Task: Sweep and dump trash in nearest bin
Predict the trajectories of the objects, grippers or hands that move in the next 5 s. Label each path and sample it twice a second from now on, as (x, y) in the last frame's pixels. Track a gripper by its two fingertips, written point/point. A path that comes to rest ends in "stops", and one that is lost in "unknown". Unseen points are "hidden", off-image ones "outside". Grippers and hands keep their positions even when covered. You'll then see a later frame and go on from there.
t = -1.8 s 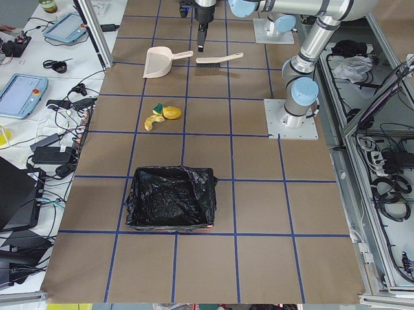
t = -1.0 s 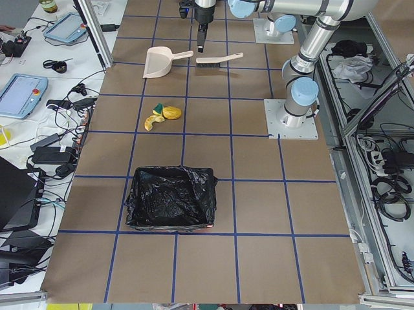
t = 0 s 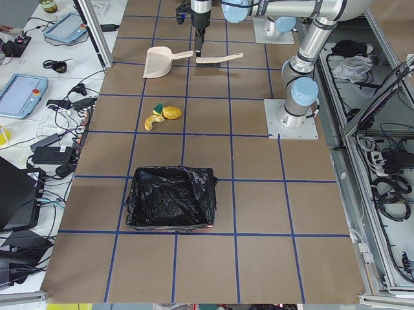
robot's left gripper: (198, 56)/(201, 44) (199, 57)/(201, 45) (195, 60)/(198, 47) (185, 64)/(188, 51) (176, 68)/(178, 54) (169, 63)/(171, 50) (165, 63)/(167, 50) (166, 56)/(168, 45) (170, 55)/(172, 44) (178, 56)/(179, 44) (185, 62)/(187, 50)
robot's right gripper: outside outside (209, 4)/outside (222, 33)/(221, 24) (230, 54)/(227, 45) (232, 61)/(229, 53) (232, 62)/(230, 55) stops

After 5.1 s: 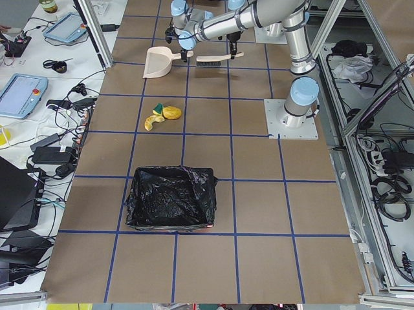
beige dustpan: (161, 61) (160, 61) (158, 61) (156, 61) (151, 66) (156, 80) (160, 94) (163, 109) (162, 130) (167, 145) (166, 148)
beige hand brush with black bristles: (216, 59) (216, 59) (216, 59) (216, 59) (217, 57) (215, 56) (213, 56) (208, 58) (192, 66) (189, 74) (189, 77)
robot's left gripper: (186, 62)/(187, 50) (186, 60)/(187, 55) (186, 58)/(187, 53) (182, 62)/(183, 58) (179, 66)/(181, 62) (178, 78)/(182, 74) (178, 100)/(184, 97) (172, 127)/(180, 125) (161, 152)/(169, 152) (160, 168)/(168, 167) (159, 173)/(166, 172)
robot's right gripper: (232, 59)/(231, 56) (232, 59)/(231, 56) (232, 59)/(231, 56) (232, 59)/(231, 56) (231, 59)/(232, 56) (231, 59)/(233, 56) (229, 60)/(230, 57) (216, 65)/(218, 62) (201, 73)/(204, 70) (199, 81)/(201, 79) (201, 85)/(204, 82)

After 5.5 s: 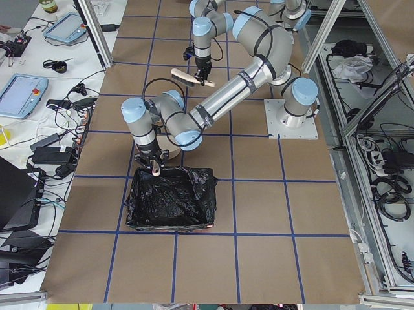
beige dustpan: (162, 147) (160, 143) (160, 140) (160, 140) (160, 139) (161, 135) (161, 135) (161, 134) (162, 131) (165, 129) (172, 133)
beige hand brush with black bristles: (190, 79) (187, 88) (185, 98) (184, 109) (183, 119) (184, 115) (183, 101) (181, 86) (190, 71) (203, 60) (217, 57)
yellow-orange oval bread roll: hidden hidden hidden hidden (170, 130) (170, 132) (169, 131) (169, 130) (170, 124) (174, 120) (181, 122)
green and yellow sponge: hidden hidden hidden hidden (159, 131) (159, 131) (159, 130) (159, 129) (159, 124) (160, 118) hidden
robot's left gripper: (155, 171)/(162, 170) (152, 163)/(159, 162) (152, 162)/(159, 162) (152, 162)/(159, 162) (153, 161)/(160, 160) (153, 156)/(160, 156) (154, 156)/(161, 155) (154, 156)/(161, 155) (153, 153)/(160, 153) (155, 150)/(162, 149) (162, 159)/(170, 159)
robot's right gripper: (202, 85)/(205, 82) (202, 91)/(204, 89) (200, 102)/(202, 99) (195, 116)/(197, 114) (199, 123)/(199, 120) (202, 120)/(201, 118) (200, 105)/(199, 102) (198, 89)/(199, 86) (202, 68)/(203, 65) (221, 58)/(221, 55) (233, 56)/(233, 53)

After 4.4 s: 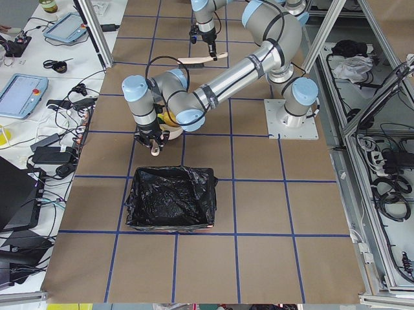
beige dustpan: (162, 128) (170, 132) (171, 144) (168, 162) (164, 179) (166, 192) (166, 200) (165, 204) (163, 209) (158, 194) (150, 165)
beige hand brush with black bristles: (199, 61) (213, 58) (218, 58) (217, 59) (216, 60) stops
yellow-orange oval bread roll: (171, 119) (179, 122) (181, 133) (180, 150) (179, 168) (181, 181) (182, 184) stops
green and yellow sponge: (160, 118) hidden hidden hidden hidden hidden hidden hidden (170, 183) stops
robot's left gripper: (154, 150)/(161, 150) (159, 155)/(168, 154) (162, 171)/(171, 171) (159, 192)/(169, 192) (154, 214)/(165, 214) (156, 228)/(166, 228) (149, 240)/(160, 240) (149, 238)/(160, 239) (145, 234)/(157, 234) (137, 219)/(148, 219) (127, 176)/(138, 176)
robot's right gripper: (215, 60)/(215, 57) (232, 55)/(231, 52) (233, 57)/(233, 55) (233, 59)/(233, 56) (232, 60)/(232, 57) (230, 63)/(230, 58) (226, 61)/(226, 52) (216, 40)/(215, 30) (206, 15)/(206, 5) outside outside

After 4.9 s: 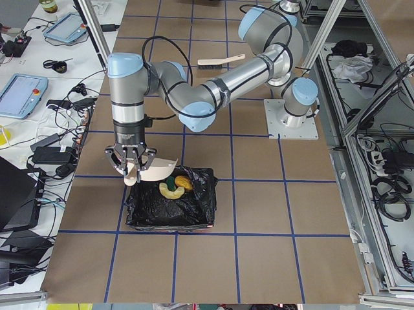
beige dustpan: (151, 170) (141, 140) (131, 111) (129, 96) (133, 86) (138, 79) (144, 73) (149, 68) (152, 66) (156, 63) (158, 62)
robot's left gripper: (128, 184)/(139, 185) (129, 142)/(139, 142) (137, 117)/(146, 116) (149, 102)/(156, 99) (158, 89)/(163, 85) (166, 80)/(168, 75) (172, 71)/(173, 67) (177, 63)/(178, 59) (176, 60)/(177, 56) (180, 58)/(181, 54) (183, 55)/(183, 51)

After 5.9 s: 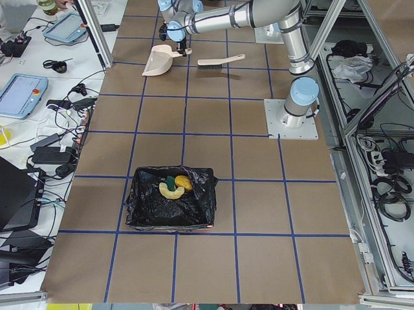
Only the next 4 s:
robot's left gripper: (185, 56)/(186, 52) (184, 56)/(185, 52) (185, 56)/(186, 51) (183, 56)/(185, 44) (177, 57)/(180, 47) (171, 60)/(173, 51) (170, 60)/(171, 50) (174, 57)/(173, 46) (183, 47)/(183, 34)

